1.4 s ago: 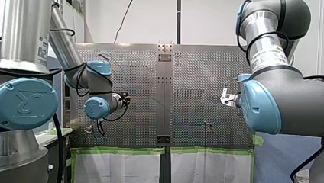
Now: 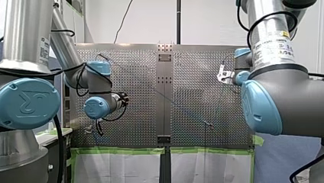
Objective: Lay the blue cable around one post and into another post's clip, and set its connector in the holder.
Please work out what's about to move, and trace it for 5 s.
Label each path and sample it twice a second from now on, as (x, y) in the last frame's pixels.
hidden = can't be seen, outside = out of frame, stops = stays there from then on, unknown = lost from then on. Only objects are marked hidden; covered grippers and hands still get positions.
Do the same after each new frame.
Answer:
robot's right gripper: (231, 80) (235, 75) (242, 76) (241, 78) (242, 78) (244, 74) (248, 76) (246, 77) (245, 77) (243, 77) (242, 78)

